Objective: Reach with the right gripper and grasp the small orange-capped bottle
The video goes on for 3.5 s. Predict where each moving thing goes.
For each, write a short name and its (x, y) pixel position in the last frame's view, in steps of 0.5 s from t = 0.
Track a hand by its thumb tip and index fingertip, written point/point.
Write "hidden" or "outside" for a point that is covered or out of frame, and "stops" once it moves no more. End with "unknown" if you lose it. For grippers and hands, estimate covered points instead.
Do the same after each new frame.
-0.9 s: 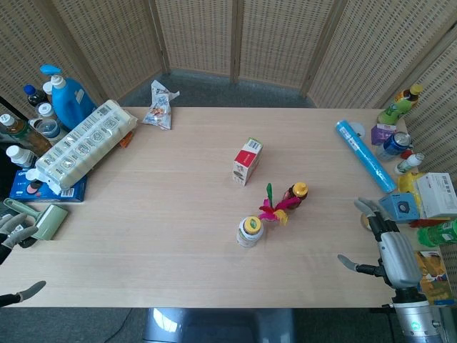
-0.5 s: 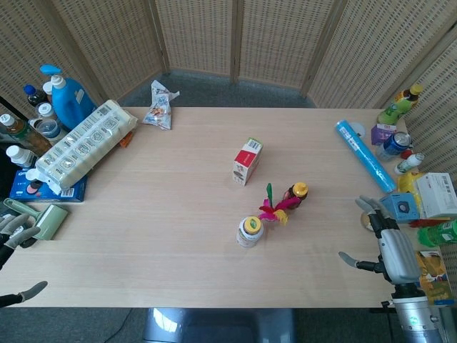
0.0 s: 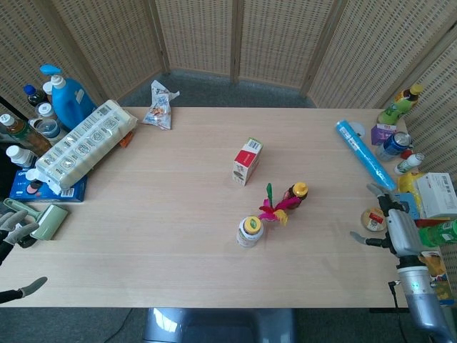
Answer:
small orange-capped bottle: (295, 196) (295, 196) (295, 196) (295, 196) (294, 195) (293, 195) (297, 205) (304, 199)
left robot hand: (47, 278)/(39, 225) (54, 273)/(47, 222) (53, 267)/(47, 217) stops
right robot hand: (351, 233)/(367, 186) (330, 217)/(344, 177) (310, 217)/(321, 178) (300, 214)/(310, 174) (292, 215)/(299, 175) (286, 213)/(292, 175) (286, 208)/(293, 189) (291, 199)/(299, 185)

